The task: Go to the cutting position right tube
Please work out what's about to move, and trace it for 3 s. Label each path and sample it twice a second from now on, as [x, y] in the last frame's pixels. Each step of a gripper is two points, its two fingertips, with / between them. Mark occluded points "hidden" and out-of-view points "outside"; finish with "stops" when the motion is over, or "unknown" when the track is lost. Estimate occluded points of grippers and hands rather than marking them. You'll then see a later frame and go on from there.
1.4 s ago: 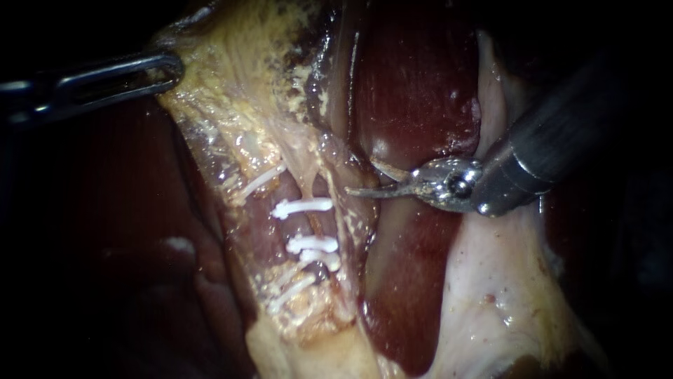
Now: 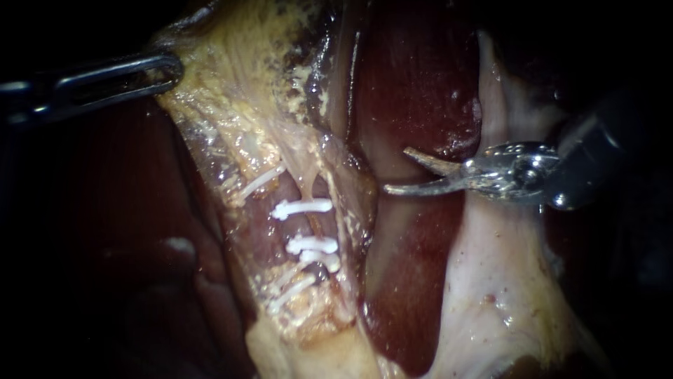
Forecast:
right gripper: [404, 149]/[384, 189] [373, 175]/[353, 212] [342, 200]/[322, 235] [315, 215]/[301, 249] [289, 223]/[285, 258] [272, 224]/[270, 259] [266, 241]/[263, 257]

